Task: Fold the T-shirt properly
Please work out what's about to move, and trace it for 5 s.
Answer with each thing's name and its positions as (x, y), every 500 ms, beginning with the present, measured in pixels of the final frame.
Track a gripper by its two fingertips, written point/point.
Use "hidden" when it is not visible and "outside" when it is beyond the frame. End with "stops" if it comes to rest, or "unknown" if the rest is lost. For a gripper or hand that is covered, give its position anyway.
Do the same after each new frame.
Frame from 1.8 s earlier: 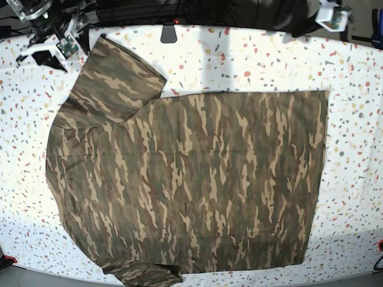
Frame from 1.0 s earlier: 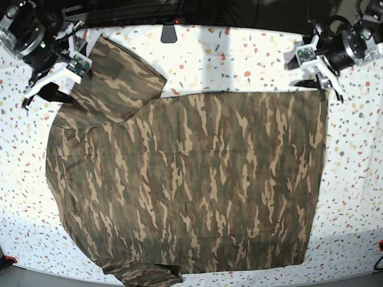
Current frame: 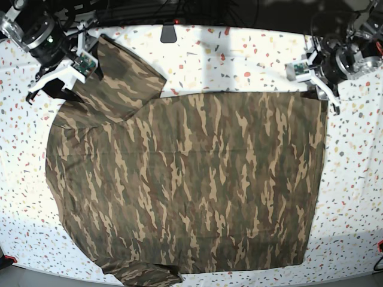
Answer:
robot's left gripper: (307, 96)/(304, 82) (314, 106)/(311, 92) (318, 102)/(315, 90) (321, 99)/(320, 98) (318, 99)/(317, 98) (309, 99)/(309, 98) (319, 98)/(319, 97) (320, 98)/(319, 97) (319, 98)/(319, 97) (327, 113)/(326, 112) (328, 115)/(327, 114)
robot's right gripper: (106, 72)/(92, 94) (107, 71)/(92, 92) (113, 69)/(98, 91) (110, 68)/(96, 89) (133, 33)/(123, 52) (133, 38)/(124, 57) (128, 42)/(119, 60) (124, 44)/(120, 51) (119, 51)/(118, 52) (92, 68)/(92, 68) (105, 74)/(105, 75)

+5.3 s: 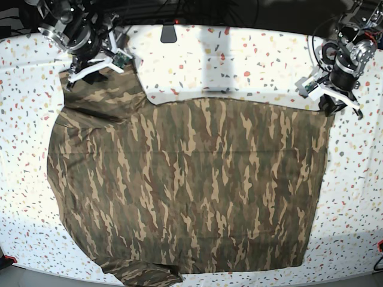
camouflage T-shirt: (180, 176) (180, 176) (180, 176) (180, 178) (182, 185) (182, 195) (182, 204) (182, 205) (181, 209) stops
robot's left gripper: (327, 115)/(327, 114) (327, 115)/(327, 114) (327, 115)/(327, 114) (327, 115)/(327, 114) (324, 125)/(324, 124) (323, 158)/(322, 158) (319, 171)/(319, 171) (320, 173)/(320, 173) (323, 186)/(322, 186) (322, 174)/(322, 173) (325, 190)/(312, 178)
robot's right gripper: (122, 58)/(112, 76) (125, 55)/(116, 74) (122, 57)/(116, 71) (113, 75)/(113, 76) (113, 113)/(112, 114) (104, 146)/(104, 146) (94, 177)/(94, 177) (129, 193)/(129, 194) (129, 224)/(129, 225) (143, 210)/(143, 211) (141, 210)/(141, 210)

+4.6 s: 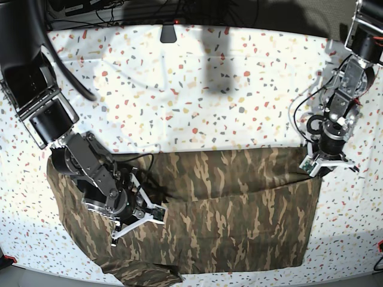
robot's left gripper: (319, 176)/(319, 175) (328, 188)/(314, 176) (334, 179)/(320, 168) (325, 176)/(310, 166) (318, 175)/(302, 165) stops
robot's right gripper: (142, 210)/(142, 211) (143, 210)/(143, 211) (143, 218)/(139, 240) (142, 209)/(132, 223) (82, 200)/(69, 201) (106, 194)/(93, 194) (104, 187)/(90, 187) (98, 190)/(98, 190) (107, 183)/(93, 182) (104, 186)/(103, 185) (92, 215)/(91, 215)

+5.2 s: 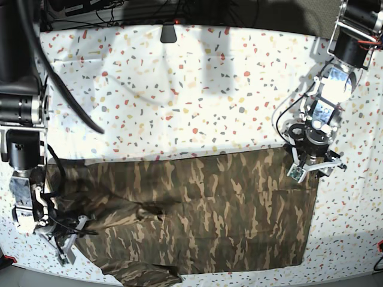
camouflage T-shirt: (184, 213) (183, 211) (182, 211) (181, 211) (181, 211) (180, 211) (179, 209) (176, 204) (173, 199) stops
robot's left gripper: (315, 175)/(300, 165) (316, 175)/(300, 165) (313, 174)/(297, 164) (305, 172)/(288, 164) (287, 179)/(268, 175) (280, 167)/(262, 168) (280, 160)/(262, 160) (282, 140)/(264, 139) (289, 134)/(270, 132) (288, 180)/(269, 176) (283, 158)/(266, 155)
robot's right gripper: (86, 235)/(86, 235) (94, 230)/(80, 236) (98, 188)/(85, 193) (87, 187)/(73, 191) (90, 184)/(76, 189) (95, 171)/(82, 174) (97, 163)/(84, 167) (99, 137)/(84, 141) (96, 125)/(81, 130) stops

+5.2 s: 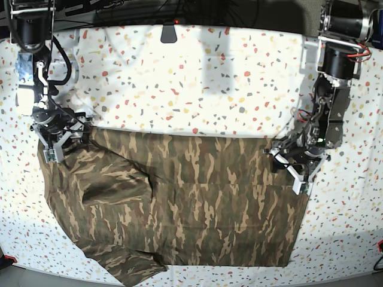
camouflage T-shirt: (173, 199) (173, 199) (173, 199) (172, 200) (171, 199) (171, 196) (171, 191) (171, 190) (169, 178) (169, 171) (174, 159)
robot's left gripper: (284, 158)/(267, 155) (283, 158)/(266, 155) (284, 165)/(267, 160) (275, 170)/(258, 165) (276, 167)/(259, 163) (281, 159)/(265, 157) (292, 140)/(278, 135) (291, 138)/(277, 133) (296, 119)/(282, 113) (294, 106)/(280, 100) (309, 86)/(294, 79)
robot's right gripper: (96, 125)/(81, 130) (96, 125)/(81, 130) (96, 125)/(81, 130) (97, 125)/(82, 130) (97, 125)/(83, 130) (102, 111)/(87, 118) (103, 107)/(89, 114) (104, 101)/(90, 108) (96, 84)/(81, 91) (95, 74)/(80, 81) (91, 71)/(77, 80)

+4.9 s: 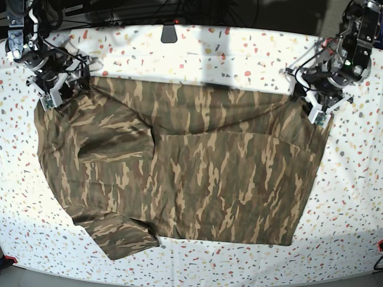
camouflage T-shirt: (174, 161) (176, 154) (177, 152) (177, 152) (176, 154) (173, 157) (174, 156) (175, 154) (175, 150) (176, 147) (177, 146)
robot's left gripper: (308, 89)/(294, 81) (308, 72)/(293, 65) (312, 53)/(297, 45) (319, 83)/(303, 75) (308, 113)/(292, 104) (293, 111)/(279, 104) (291, 108)/(278, 102) (295, 79)/(283, 72) (295, 70)/(282, 63) (298, 85)/(285, 79) (313, 116)/(300, 104)
robot's right gripper: (93, 72)/(79, 80) (87, 69)/(73, 78) (87, 69)/(73, 78) (87, 69)/(73, 78) (89, 71)/(75, 80) (95, 78)/(81, 87) (95, 77)/(81, 86) (93, 68)/(79, 77) (82, 55)/(69, 63) (85, 60)/(71, 68) (85, 60)/(71, 68)

